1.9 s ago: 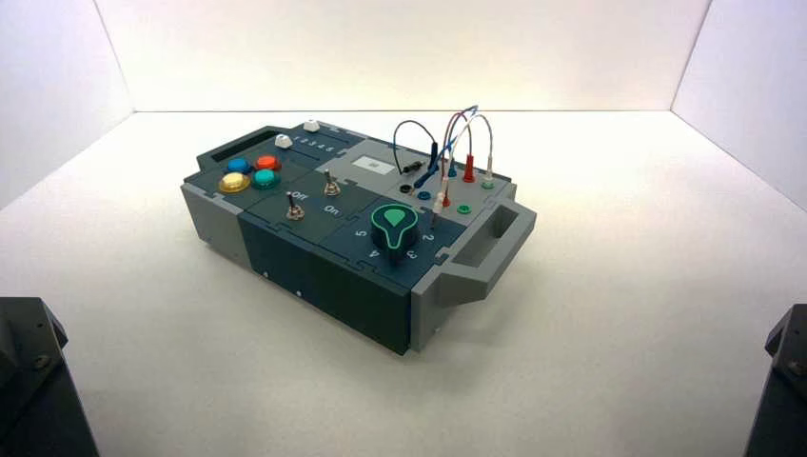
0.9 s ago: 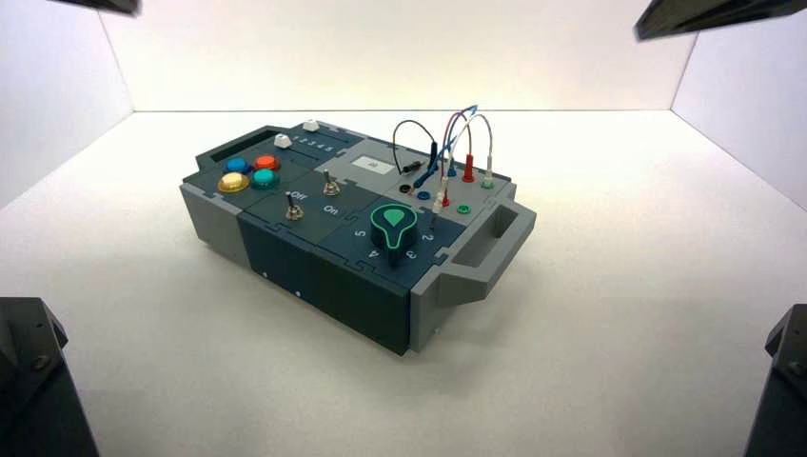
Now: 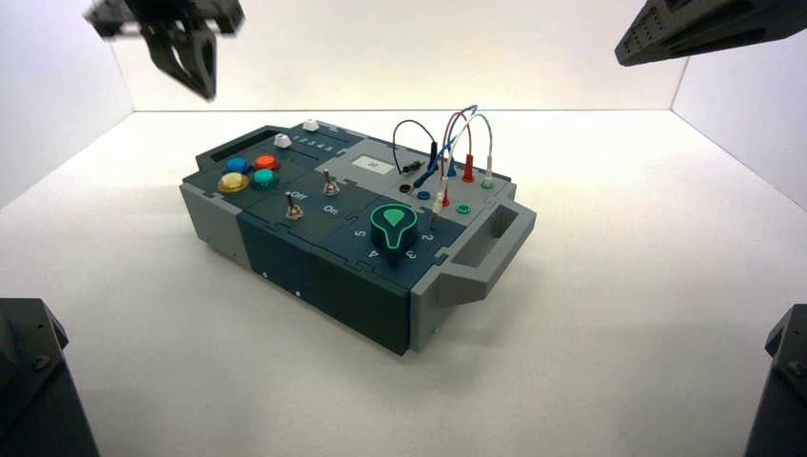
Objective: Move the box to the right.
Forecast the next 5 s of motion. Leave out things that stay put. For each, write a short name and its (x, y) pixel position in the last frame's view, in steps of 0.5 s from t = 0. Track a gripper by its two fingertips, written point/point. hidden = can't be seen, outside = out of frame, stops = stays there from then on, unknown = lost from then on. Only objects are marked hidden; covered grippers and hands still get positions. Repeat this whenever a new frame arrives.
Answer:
grey and teal control box: (357, 227) (357, 227) (357, 227) (354, 233) (348, 243) (344, 251) stops
robot's left gripper: (200, 86)/(200, 86) (237, 117)/(237, 117) (282, 106)/(282, 106) (282, 129)/(282, 129) (257, 153)/(257, 153) (242, 164)/(242, 164) (250, 132)/(250, 132) (260, 94)/(260, 94) (266, 72)/(266, 72) (264, 57)/(264, 57) (262, 44)/(262, 44)
robot's right gripper: (657, 39)/(657, 39) (642, 61)/(642, 61) (633, 68)/(633, 68) (627, 63)/(628, 63) (623, 61)/(623, 62) (635, 136)/(635, 136) (623, 184)/(623, 184) (526, 241)/(526, 241) (520, 296)/(521, 297) (518, 322)/(518, 322) (506, 315)/(506, 315)

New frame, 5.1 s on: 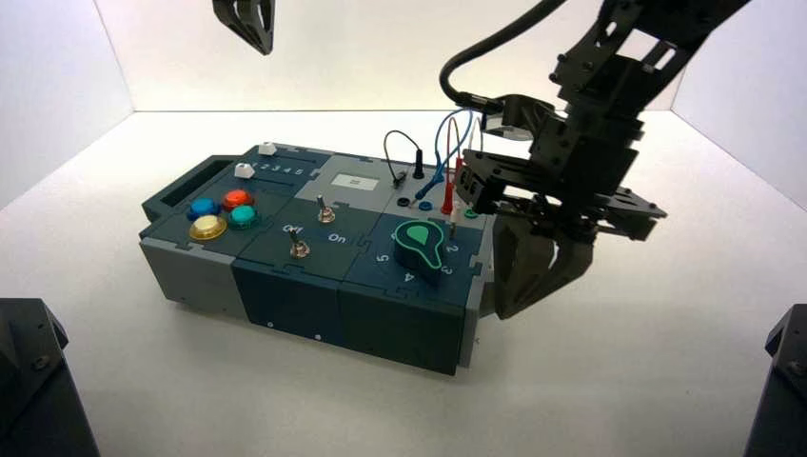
grey and teal control box: (344, 249) (339, 241) (329, 229) (325, 226) (325, 226) (325, 226) (325, 226) (325, 226) (325, 226) (340, 227) (415, 232)
robot's left gripper: (262, 44)/(262, 44) (262, 44)/(262, 44) (260, 46)/(260, 46) (248, 45)/(248, 45) (235, 37)/(235, 37) (187, 61)/(187, 61) (132, 114)/(132, 114) (120, 150)/(120, 150) (130, 183)/(130, 183) (146, 189)/(146, 189) (223, 185)/(223, 185)
robot's right gripper: (505, 315)/(505, 315) (496, 292)/(496, 292) (509, 272)/(509, 272) (495, 258)/(495, 258) (483, 171)/(483, 171) (493, 76)/(493, 76) outside outside outside outside outside

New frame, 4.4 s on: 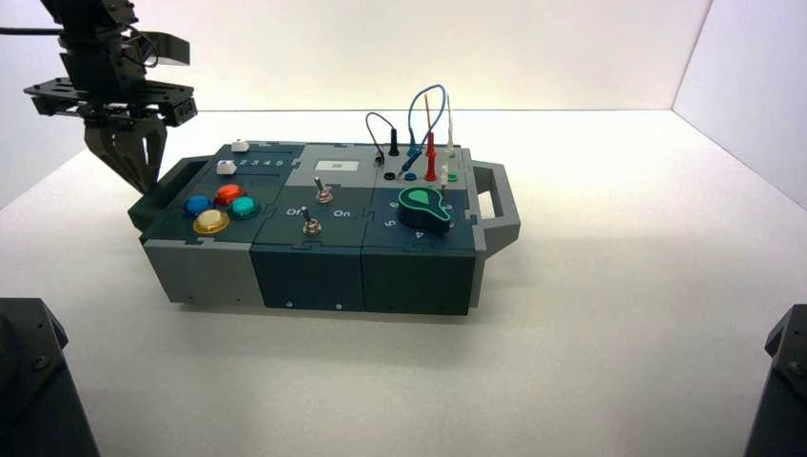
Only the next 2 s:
grey and teal control box: (325, 226) (400, 231) (475, 235) (530, 240) (573, 244)
robot's left gripper: (142, 190)/(142, 190) (203, 184)/(203, 184) (277, 196)/(277, 196) (338, 185)/(338, 185) (377, 183)/(377, 183)

